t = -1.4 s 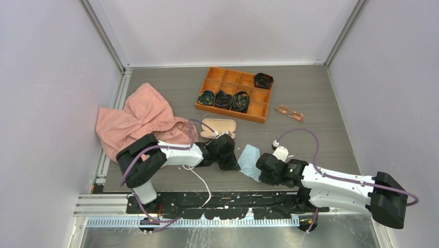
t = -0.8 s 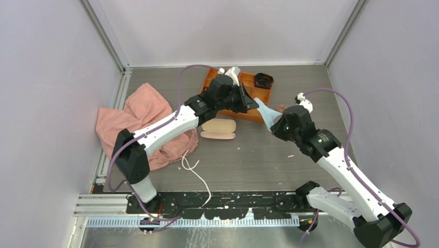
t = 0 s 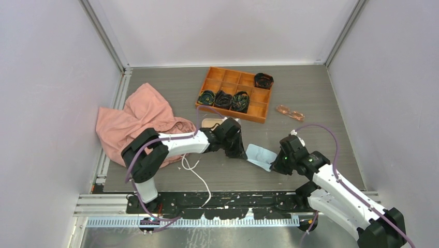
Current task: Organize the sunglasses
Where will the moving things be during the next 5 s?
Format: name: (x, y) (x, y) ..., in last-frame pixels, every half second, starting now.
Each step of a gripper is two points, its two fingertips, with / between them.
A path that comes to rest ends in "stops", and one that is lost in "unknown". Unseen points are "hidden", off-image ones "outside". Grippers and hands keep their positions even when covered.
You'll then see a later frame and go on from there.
light blue cleaning cloth: (261, 157) (260, 155) (260, 153) (260, 154) (260, 163) (259, 168) stops
robot's left gripper: (246, 157)/(246, 157) (255, 118)/(256, 118) (244, 141)/(245, 141) (246, 163)/(247, 163) (248, 170)/(248, 170) (245, 178)/(246, 178) (238, 163)/(244, 163) (241, 152)/(249, 153) (243, 154)/(249, 154) (247, 153)/(249, 153) (248, 153)/(248, 153)
robot's right gripper: (271, 168)/(271, 168) (271, 134)/(271, 134) (270, 149)/(270, 149) (270, 163)/(270, 163) (273, 173)/(274, 173) (274, 177)/(278, 179) (275, 163)/(279, 166) (273, 154)/(277, 156) stops

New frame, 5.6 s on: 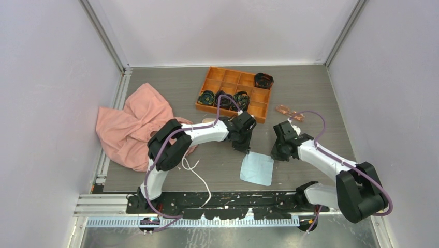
robot's left gripper: (248, 152)/(248, 152) (248, 150)/(248, 150) (246, 150)/(246, 150) (244, 161)/(245, 161) stops
robot's right gripper: (273, 157)/(273, 157) (273, 152)/(273, 152) (274, 154)/(274, 154) (272, 160)/(274, 161) (264, 149)/(269, 151) (260, 152)/(264, 153) (261, 151)/(261, 151) (262, 150)/(262, 150) (260, 152)/(268, 154) (257, 150)/(261, 151) (258, 150)/(258, 150)

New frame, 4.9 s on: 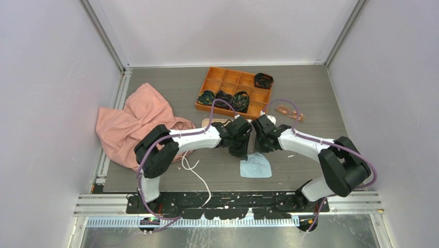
robot's left gripper: (247, 159)/(247, 159) (248, 158)/(248, 158) (247, 159)/(247, 159) (247, 150)/(247, 150) (245, 148)/(245, 149) (241, 157)/(241, 157) (242, 163)/(243, 163) (241, 164)/(242, 164) (242, 165)/(243, 165) (241, 166)/(243, 166) (240, 161)/(244, 162)
robot's right gripper: (258, 150)/(258, 150) (261, 146)/(261, 146) (266, 153)/(266, 153) (267, 153)/(267, 153) (267, 152)/(267, 152) (266, 155)/(266, 155) (267, 161)/(267, 161) (266, 163)/(266, 163) stops

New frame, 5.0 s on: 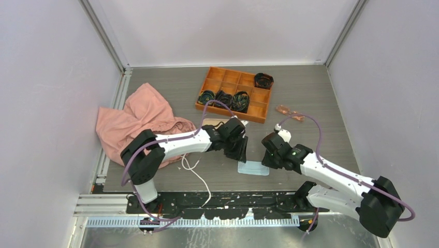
robot's left gripper: (241, 160)/(245, 161) (248, 162)/(251, 162) (248, 162)/(251, 162) (249, 161)/(252, 161) (246, 157)/(250, 158) (240, 161)/(243, 161) (240, 161)/(243, 161) (240, 161)/(243, 161) (239, 156)/(243, 156) (233, 171)/(240, 172) (234, 171)/(239, 171)
robot's right gripper: (263, 162)/(265, 163) (255, 163)/(257, 163) (256, 168)/(258, 169) (258, 173)/(259, 173) (254, 165)/(255, 165) (249, 164)/(251, 165) (243, 165)/(244, 165) (243, 171)/(244, 171) (263, 167)/(266, 168) (267, 177)/(272, 180) (263, 176)/(268, 180)

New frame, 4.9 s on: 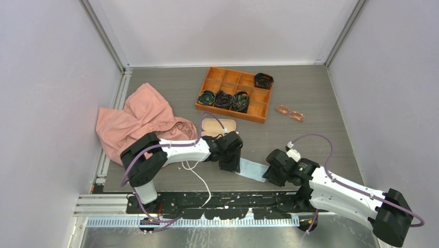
robot's left gripper: (233, 171)/(239, 171) (237, 171)/(239, 171) (238, 171)/(238, 171) (235, 170)/(241, 170) (236, 172)/(243, 172) (238, 171)/(241, 171) (240, 171)/(240, 171) (241, 170)/(242, 170) (241, 170)/(242, 170) (242, 170)/(242, 170) (243, 167)/(244, 167)
robot's right gripper: (263, 177)/(269, 180) (262, 176)/(267, 179) (262, 178)/(266, 180) (264, 179)/(264, 179) (264, 179)/(264, 179) (263, 179)/(263, 179) (262, 177)/(266, 179) (261, 177)/(264, 179) (261, 177)/(262, 178) (263, 175)/(263, 175) (264, 172)/(264, 172)

